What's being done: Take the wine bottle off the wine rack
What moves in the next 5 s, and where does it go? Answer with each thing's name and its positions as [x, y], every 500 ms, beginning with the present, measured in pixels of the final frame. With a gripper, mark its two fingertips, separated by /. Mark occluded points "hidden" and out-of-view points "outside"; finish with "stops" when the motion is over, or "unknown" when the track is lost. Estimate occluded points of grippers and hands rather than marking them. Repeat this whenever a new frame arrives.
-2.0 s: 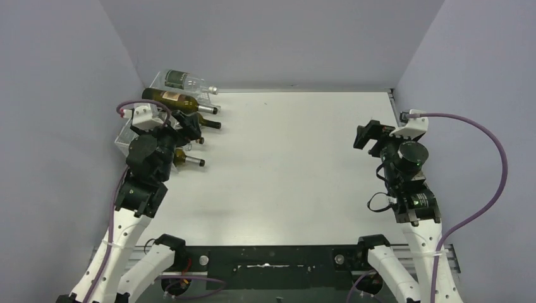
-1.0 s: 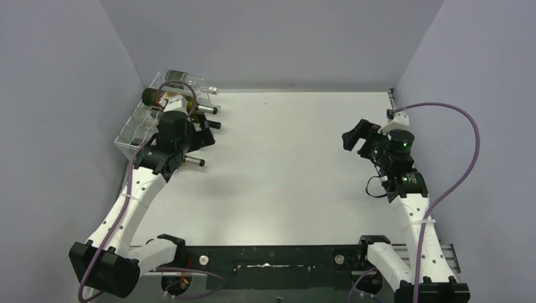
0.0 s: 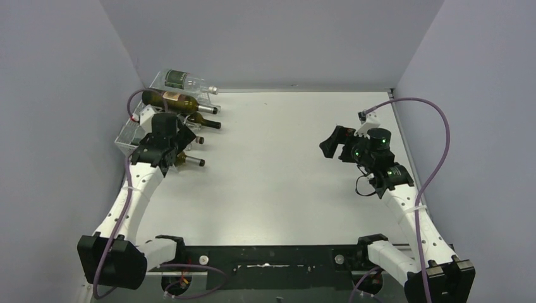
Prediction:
clear square glass bottle: [153, 139] [153, 139] [153, 139] [153, 139] [154, 136] [154, 128] [155, 120] [186, 114] [244, 131] [262, 166] [263, 168]
robot's left gripper: [171, 149]/[187, 135] [178, 149]/[185, 136] [179, 150]/[184, 137] [182, 149]/[185, 139] [186, 146]/[187, 140] [184, 144]/[185, 137] [182, 140]/[182, 133] [193, 131]/[193, 124] [252, 154]/[256, 150] [245, 177]/[250, 175] [244, 182]/[249, 180]
robot's right gripper: [321, 145]/[341, 148] [321, 145]/[342, 149] [323, 144]/[345, 148] [324, 145]/[346, 149] [325, 145]/[346, 149] [324, 145]/[345, 150] [318, 147]/[340, 149] [286, 148]/[306, 139] [285, 144]/[303, 123] [270, 177]/[278, 150] [259, 191]/[265, 166]

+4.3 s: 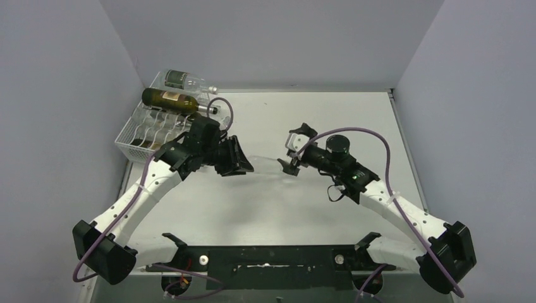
clear square glass bottle: [262, 166] [262, 167] [263, 169] [265, 168] [276, 160] [287, 152] [309, 137] [342, 128] [365, 124] stops
robot's left gripper: [247, 171]/[252, 169] [244, 181]/[249, 180] [245, 182]/[250, 181] [243, 182]/[252, 179] [230, 169]/[248, 163] [208, 136]/[227, 134] [205, 135]/[224, 134] [210, 137]/[228, 135] [213, 137]/[231, 135] stops
robot's right gripper: [277, 159]/[288, 134] [262, 191]/[269, 165] [251, 191]/[257, 168] [250, 181]/[254, 167] [254, 177]/[260, 164] [266, 166]/[274, 155] [309, 125]/[323, 121] [347, 112]/[361, 112] [361, 114]/[373, 116] [354, 115]/[371, 116] [358, 119]/[381, 122]

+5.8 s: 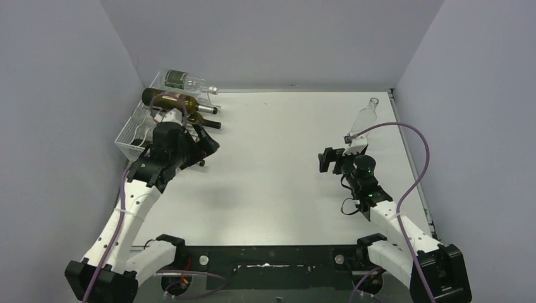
clear square glass bottle: [162, 123] [162, 123] [162, 123] [162, 123] [162, 122] [165, 116] [178, 113] [220, 141] [260, 169] [262, 172] [263, 175]
robot's left gripper: [199, 155]/[217, 145] [178, 149]/[187, 135] [185, 140]/[193, 127] [191, 133]/[196, 122] [194, 131]/[197, 124] [190, 131]/[193, 125] [195, 133]/[197, 128] [225, 158]/[228, 154] [251, 194]/[255, 191] [252, 199]/[256, 195] [253, 200]/[256, 196]
robot's right gripper: [319, 155]/[341, 152] [321, 148]/[343, 147] [317, 151]/[339, 147] [317, 151]/[340, 147] [317, 151]/[339, 147] [317, 151]/[339, 148] [310, 156]/[332, 150] [282, 177]/[297, 156] [269, 184]/[274, 158] [264, 197]/[263, 172] [258, 192]/[258, 171]

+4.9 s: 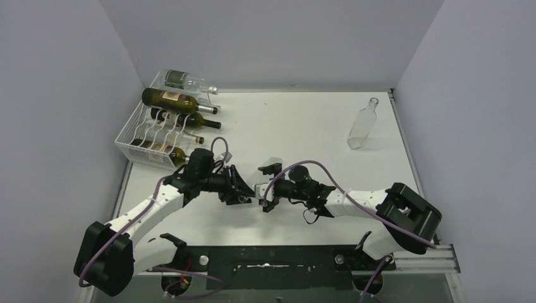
clear square glass bottle: [263, 175] [263, 175] [265, 177] [278, 173] [308, 151] [333, 131] [337, 128] stops
robot's left gripper: [253, 199]/[256, 195] [253, 200]/[256, 196] [252, 199]/[259, 190] [242, 168]/[255, 162] [224, 156]/[239, 154] [225, 160]/[238, 157] [223, 162]/[237, 158] [222, 161]/[236, 157] [223, 161]/[237, 157] [225, 157]/[241, 152] [195, 149]/[210, 139]
robot's right gripper: [258, 193]/[258, 170] [257, 191]/[258, 171] [257, 187]/[258, 172] [267, 184]/[271, 169] [298, 151]/[311, 143] [329, 127]/[342, 126] [330, 125]/[343, 124] [326, 126]/[349, 126] [331, 139]/[354, 138] [334, 150]/[357, 151] [332, 156]/[353, 159]

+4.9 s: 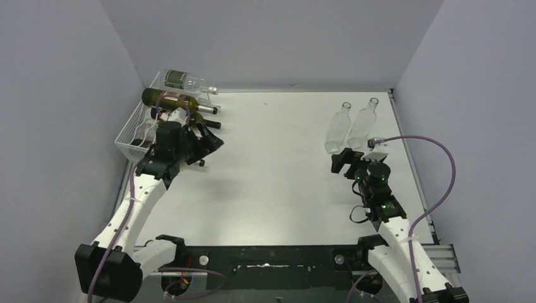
green wine bottle with brown label: [176, 101] [176, 101] [176, 101] [176, 101] [176, 101] [176, 101] [176, 101] [178, 104] [190, 116] [216, 136] [240, 155]
robot's left gripper: [207, 151]/[222, 142] [177, 138]/[193, 126] [194, 132]/[202, 118] [201, 122]/[207, 107] [206, 117]/[209, 105] [208, 110]/[209, 104] [209, 110]/[210, 103] [205, 114]/[206, 109] [203, 132]/[204, 126] [208, 152]/[210, 147] [236, 177]/[238, 173]
robot's right gripper: [333, 155]/[355, 159] [330, 158]/[351, 160] [331, 157]/[353, 159] [331, 158]/[353, 160] [332, 157]/[354, 160] [332, 158]/[354, 160] [332, 158]/[354, 160] [331, 159]/[353, 161] [327, 160]/[348, 161] [296, 174]/[315, 164] [269, 182]/[282, 160]

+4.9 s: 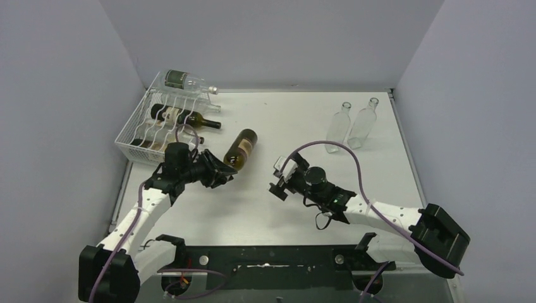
green wine bottle with brown label: [239, 153] [249, 165] [256, 173] [256, 174] [258, 175] [267, 173] [280, 165] [296, 140] [303, 132] [307, 133] [310, 134]
robot's left gripper: [234, 175]/[236, 171] [242, 191]/[245, 187] [243, 196]/[246, 192] [244, 196]/[247, 193] [242, 198]/[250, 189] [240, 192]/[250, 183] [216, 155]/[231, 148] [209, 158]/[223, 150] stops
robot's right gripper: [270, 183]/[284, 162] [259, 186]/[262, 161] [255, 189]/[254, 165] [253, 188]/[252, 165] [253, 187]/[252, 166] [260, 191]/[262, 169] [271, 181]/[281, 162] [288, 141]/[306, 133] [295, 135]/[313, 131] [298, 134]/[315, 131] [299, 137]/[320, 134]

